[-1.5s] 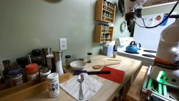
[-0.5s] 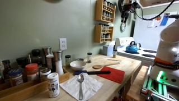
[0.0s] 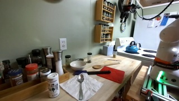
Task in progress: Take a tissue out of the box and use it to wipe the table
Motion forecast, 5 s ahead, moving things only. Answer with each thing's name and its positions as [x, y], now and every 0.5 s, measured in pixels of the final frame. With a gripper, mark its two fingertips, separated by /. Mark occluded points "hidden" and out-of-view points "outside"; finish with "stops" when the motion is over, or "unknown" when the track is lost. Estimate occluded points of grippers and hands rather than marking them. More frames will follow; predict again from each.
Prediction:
gripper: [124, 22]/[121, 23] [124, 24]/[120, 24] [120, 29]/[116, 29] [120, 29]/[116, 29] [118, 32]/[115, 32] [116, 39]/[112, 39] [115, 43]/[111, 43] [113, 45]/[111, 45] [112, 43]/[112, 43] [114, 37]/[114, 37] [111, 36]/[111, 36]

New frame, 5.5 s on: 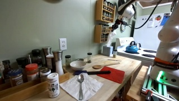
blue-gray tissue box: [108, 51] [109, 51] [109, 51] [113, 49] [113, 48] [106, 50] [104, 51] stops
white tissue: [111, 38] [111, 36] [112, 33] [114, 29] [113, 27] [108, 29] [107, 29] [111, 26] [115, 30] [120, 39] [125, 47]
white tissue: hidden hidden [109, 44] [113, 40] [112, 39] [107, 41] [106, 41] [106, 38] [108, 40] [110, 45] [112, 51]
gripper: [112, 32]/[112, 32] [113, 28]/[113, 28] [114, 22]/[114, 22] [116, 17]/[116, 17] [114, 16]/[114, 16] [110, 18]/[109, 18] [109, 21]/[109, 21] [116, 15]/[115, 15] [121, 12]/[121, 12] [121, 26]/[121, 26] [128, 40]/[128, 40]

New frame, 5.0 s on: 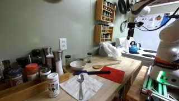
white tissue: [125, 47] [126, 53] [127, 57] [127, 59] [126, 59] [126, 58] [126, 58] [126, 58] [126, 57] [123, 49] [116, 43]
gripper: [128, 40]/[128, 40] [132, 47]/[132, 47] [127, 51]/[127, 51] [126, 55]/[126, 55] [128, 55]/[127, 56] [130, 53]/[127, 54] [127, 54]/[124, 56] [127, 58]/[124, 59] [125, 56]/[125, 56] [122, 46]/[122, 46] [113, 38]/[113, 38]

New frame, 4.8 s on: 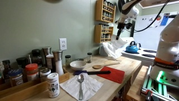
white tissue: [118, 43] [113, 43] [108, 44] [105, 48] [104, 52] [103, 58] [101, 59] [100, 59] [102, 59] [101, 61] [99, 60]
gripper: [117, 40]/[117, 40] [108, 40]/[108, 40] [108, 41]/[108, 41] [104, 44]/[104, 44] [104, 50]/[104, 50] [103, 57]/[103, 57] [102, 59]/[102, 59] [100, 60]/[100, 60] [102, 60]/[102, 60] [101, 61]/[101, 61] [98, 60]/[98, 60]

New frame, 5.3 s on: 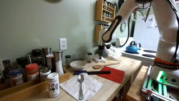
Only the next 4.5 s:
white tissue: [99, 58] [103, 60] [103, 60] [100, 59] [103, 59] [105, 60] [103, 60] [101, 59] [100, 58] [100, 58]
gripper: [100, 59]/[100, 59] [103, 60]/[103, 60] [102, 60]/[102, 60] [100, 59]/[100, 59] [103, 58]/[103, 58] [105, 61]/[105, 61] [102, 61]/[102, 61] [101, 59]/[100, 59] [102, 51]/[102, 52] [106, 41]/[105, 41]

